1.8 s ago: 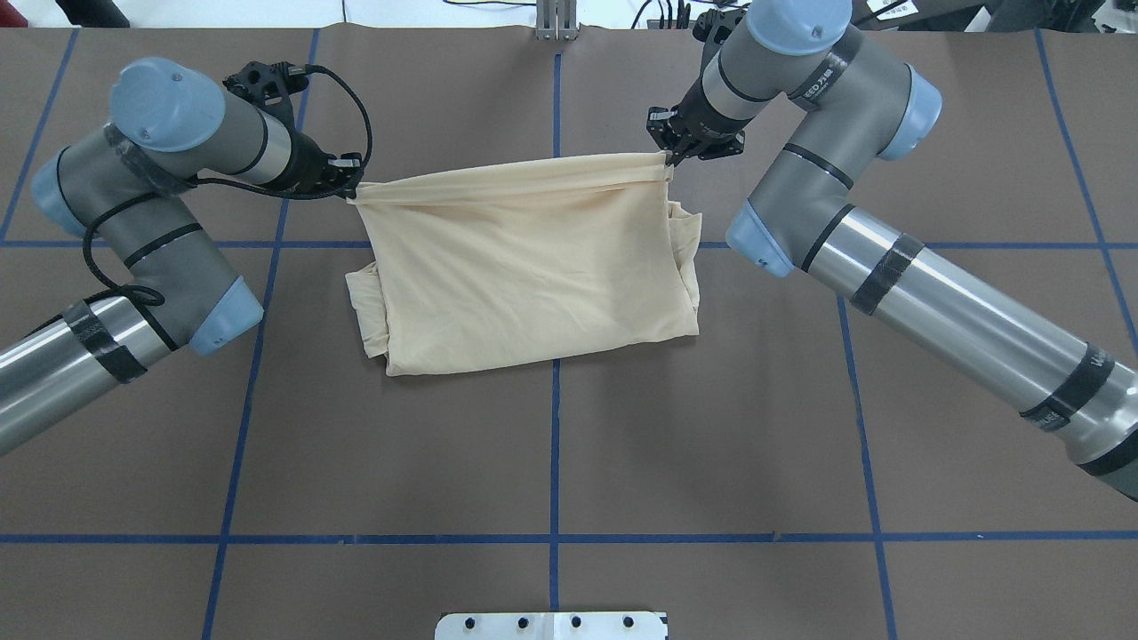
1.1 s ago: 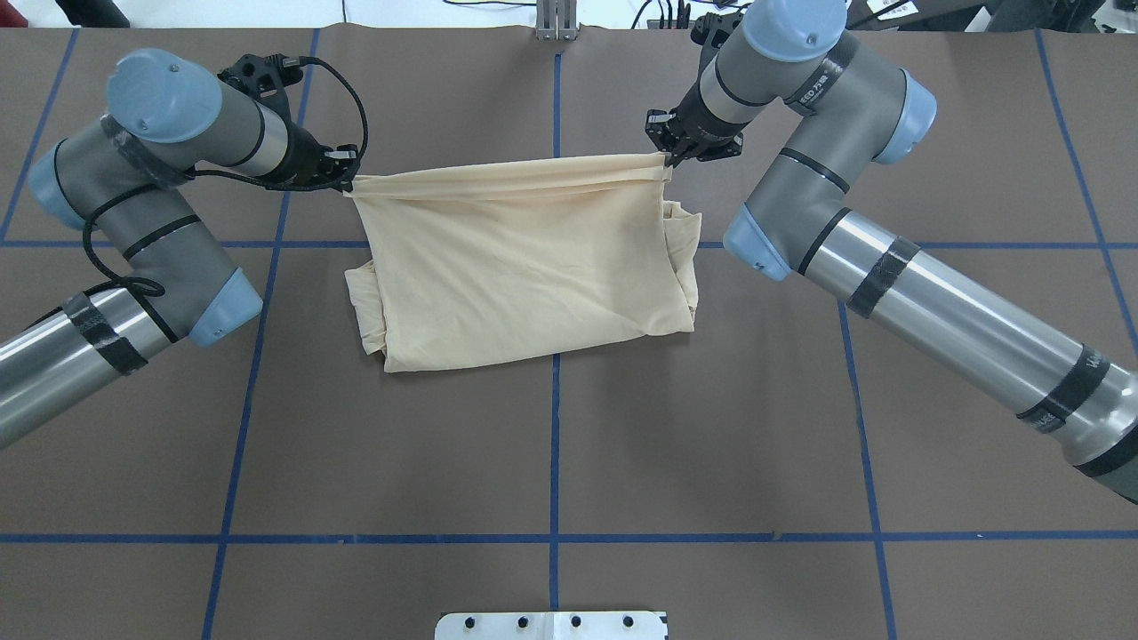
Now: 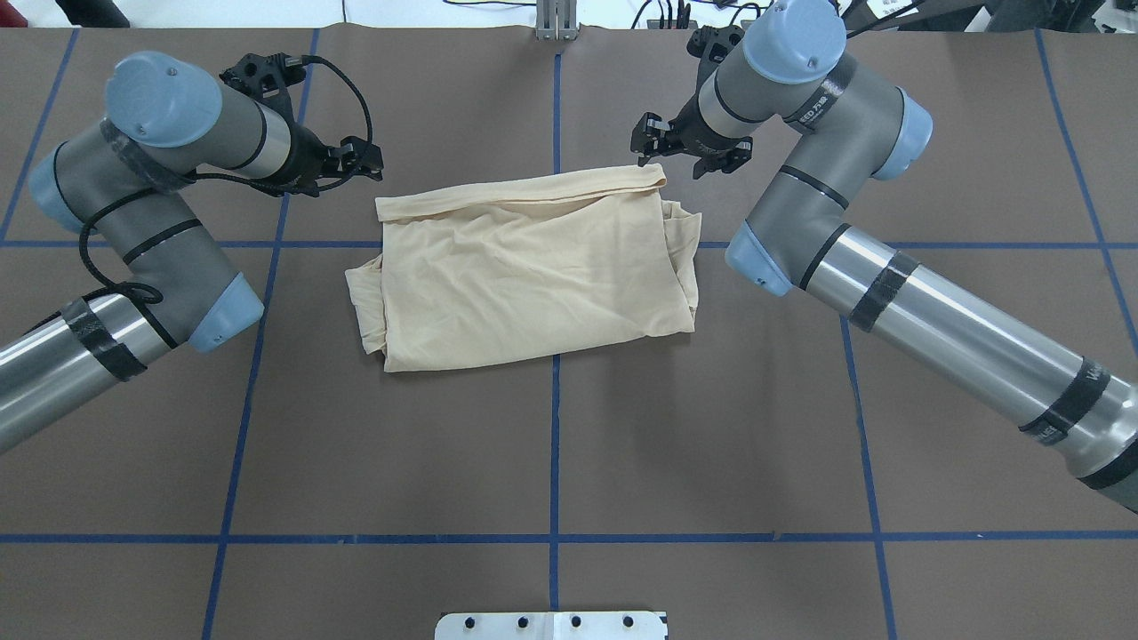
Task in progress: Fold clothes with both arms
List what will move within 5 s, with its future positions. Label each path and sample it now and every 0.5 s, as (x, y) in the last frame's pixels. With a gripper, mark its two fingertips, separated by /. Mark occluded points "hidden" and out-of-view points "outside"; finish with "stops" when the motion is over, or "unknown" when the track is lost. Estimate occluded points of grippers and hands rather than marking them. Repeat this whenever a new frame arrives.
cream shirt: (528, 272) (528, 272) (528, 272) (528, 272) (528, 272) (534, 275) (556, 298) (610, 361) (661, 451) (674, 467) (676, 468)
robot's left gripper: (322, 189)/(379, 175) (323, 187)/(382, 173) (319, 185)/(378, 171) (324, 187)/(384, 174) (327, 194)/(386, 181) (327, 199)/(386, 187) (326, 203)/(385, 190) (321, 215)/(380, 202) (317, 218)/(376, 206) (349, 254)/(407, 241) (435, 383)/(493, 358)
robot's right gripper: (643, 162)/(691, 173) (649, 199)/(707, 211) (662, 262)/(720, 278) (655, 301)/(709, 315) (665, 310)/(684, 315) (675, 315)/(675, 315) (720, 365)/(720, 365) (737, 483)/(738, 484) (765, 634)/(765, 634) (741, 587)/(775, 600) (714, 418)/(778, 449)

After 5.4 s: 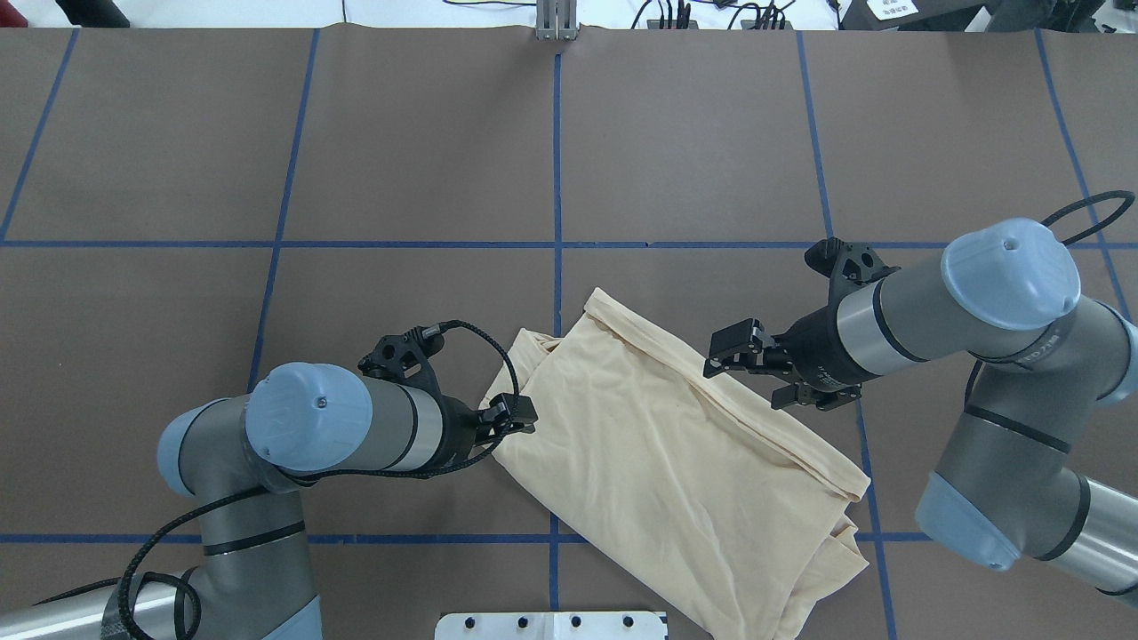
cream shirt: (676, 468) (676, 468) (676, 468) (676, 468) (676, 468) (677, 468) (665, 452) (651, 434) (635, 413) (612, 378) (589, 342)
robot's left gripper: (469, 454)/(529, 424) (467, 462)/(527, 431) (475, 461)/(530, 432) (479, 457)/(529, 432) (480, 453)/(523, 431) (499, 443)/(508, 439) (508, 421)/(509, 420) (510, 358)/(511, 357) (496, 300)/(497, 299) (503, 242)/(504, 241) (499, 198)/(500, 197)

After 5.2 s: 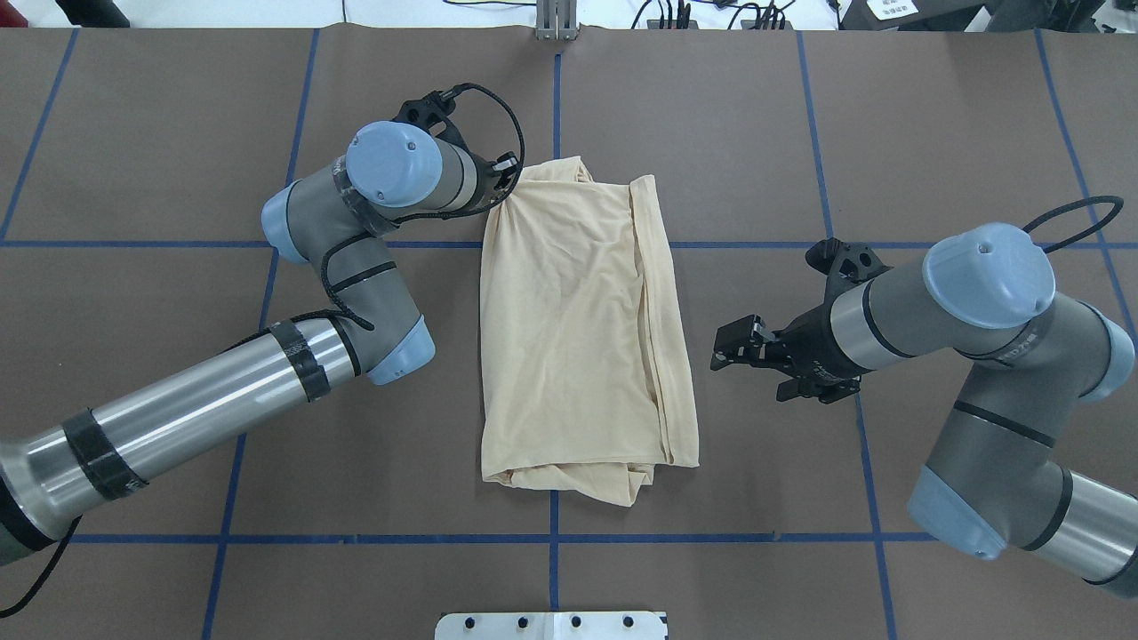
robot's left gripper: (499, 194)/(501, 193) (485, 192)/(519, 174) (431, 225)/(483, 197) (419, 333)/(472, 301) (460, 447)/(512, 412) (477, 481)/(528, 449) (486, 480)/(526, 455) (506, 469)/(509, 467) stops
robot's right gripper: (714, 364)/(775, 392) (712, 359)/(772, 387) (693, 357)/(753, 383) (677, 361)/(737, 386) (675, 360)/(735, 385) (676, 358)/(736, 383) (678, 355)/(738, 380) (679, 353)/(740, 378) (676, 363)/(737, 389) (642, 384)/(705, 417) (624, 438)/(688, 469)

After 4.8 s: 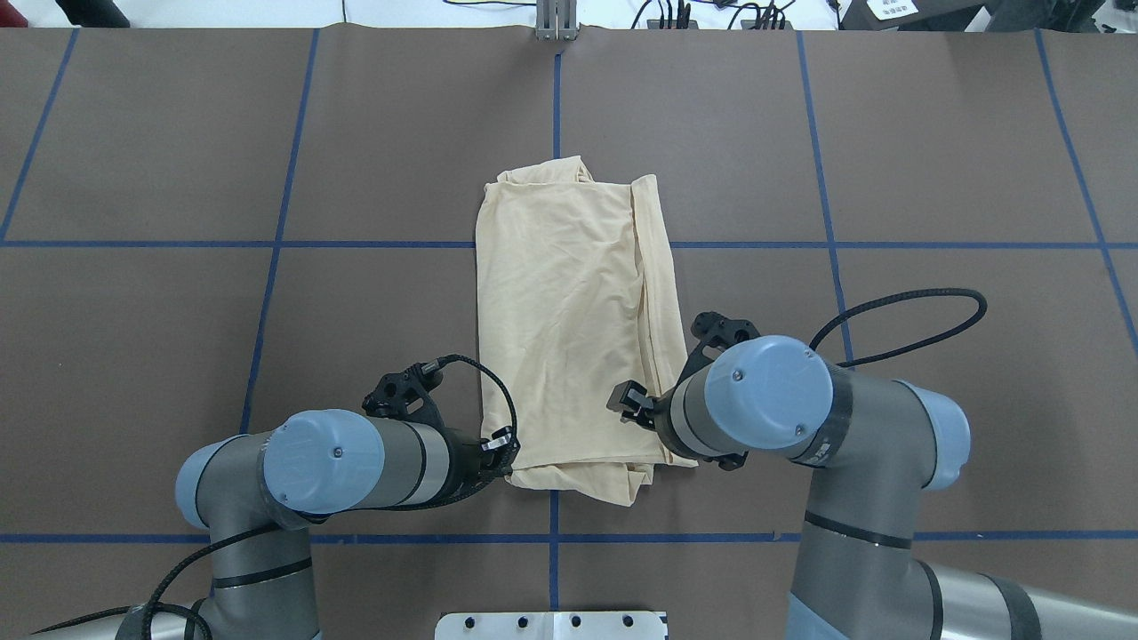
robot's right gripper: (629, 411)/(693, 445) (630, 447)/(694, 477) (637, 450)/(700, 479) (629, 450)/(692, 478) (627, 451)/(682, 476) (637, 457)/(664, 470) (647, 463)/(647, 463) (648, 460)/(648, 460) (636, 449)/(663, 461) (621, 440)/(682, 469) (615, 440)/(676, 469)

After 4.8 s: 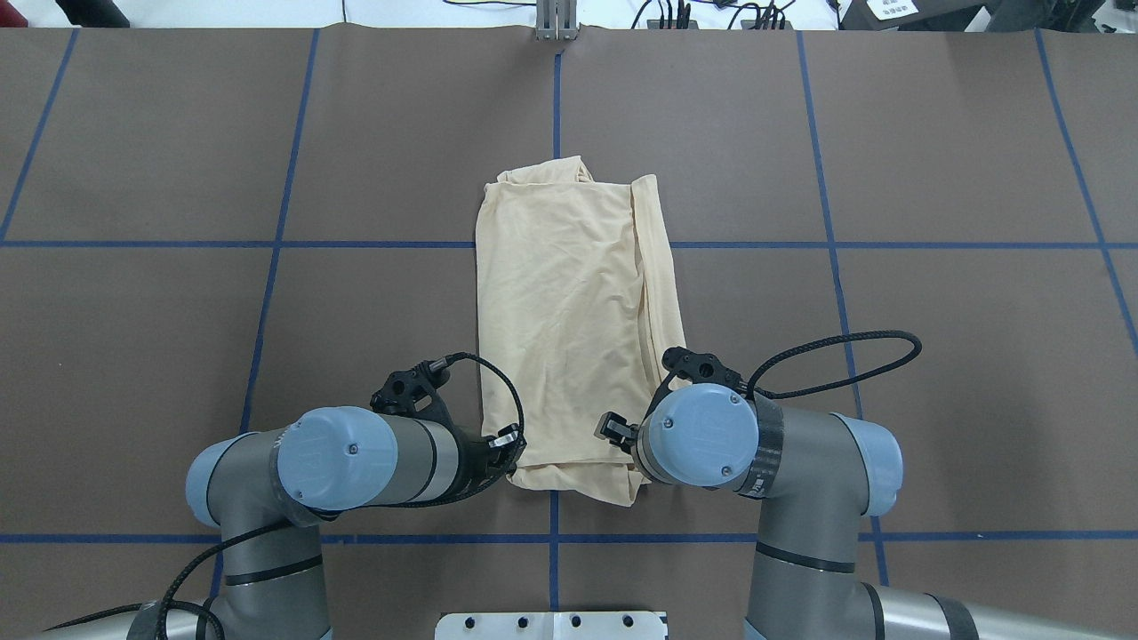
cream shirt: (580, 331) (580, 331) (580, 331) (580, 331) (580, 331) (580, 331) (580, 331) (580, 331) (582, 341) (585, 367) (584, 344)
robot's left gripper: (510, 464)/(511, 463) (510, 464)/(511, 463) (509, 464)/(511, 463) (509, 463)/(511, 462) (509, 463)/(511, 462) (508, 462)/(510, 461) (508, 461)/(510, 460) (509, 461)/(511, 460) (515, 467)/(516, 466) (523, 524)/(525, 523) (524, 513)/(525, 512)
robot's right gripper: (619, 441)/(681, 469) (615, 441)/(675, 469) (616, 443)/(675, 470) (621, 445)/(671, 468) (624, 446)/(667, 467) (627, 448)/(663, 465) (634, 448)/(656, 458) (644, 449)/(646, 450) (649, 458)/(651, 459) (655, 487)/(657, 488) (657, 481)/(660, 481)

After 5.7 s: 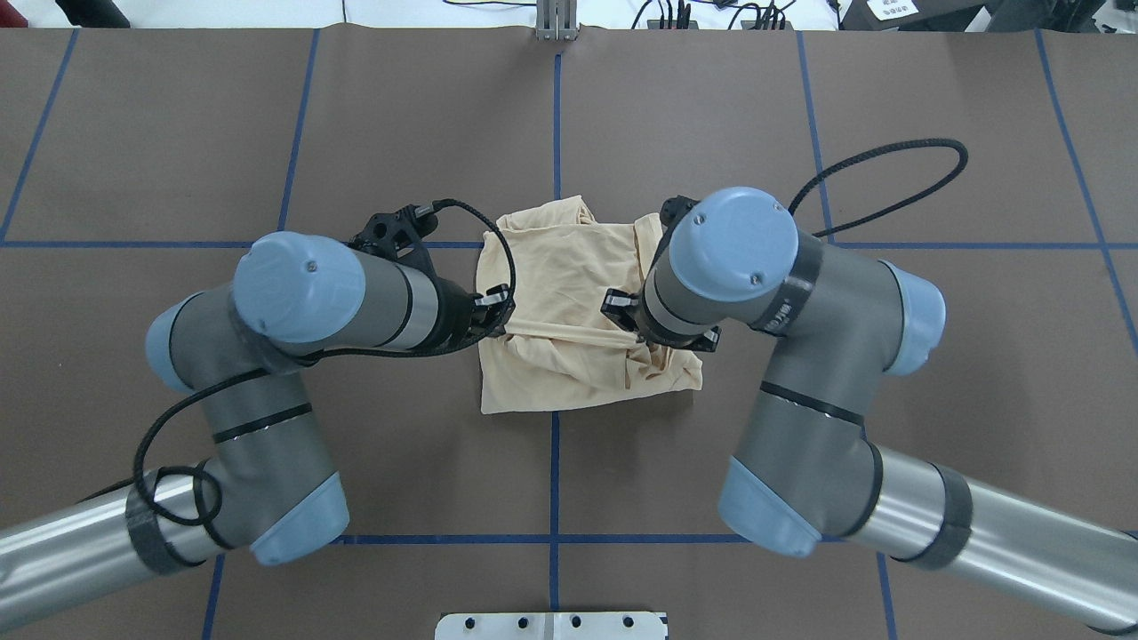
cream shirt: (583, 311) (580, 295) (577, 279) (574, 270) (569, 261) stops
robot's left gripper: (498, 330)/(500, 329) (498, 252)/(499, 251) (496, 228)/(497, 228) (499, 214)/(500, 214) (482, 191)/(484, 191) (477, 194)/(479, 194) (475, 194)/(484, 190) (432, 198)/(487, 174) (380, 198)/(436, 177) (371, 198)/(427, 178) (370, 199)/(427, 178)
robot's right gripper: (643, 341)/(645, 342) (626, 246)/(629, 246) (625, 216)/(627, 217) (615, 211)/(617, 212) (609, 202)/(611, 203) (607, 197)/(609, 197) (601, 191)/(610, 193) (561, 176)/(620, 189) (538, 231)/(602, 238) (545, 249)/(606, 246) (535, 220)/(595, 216)

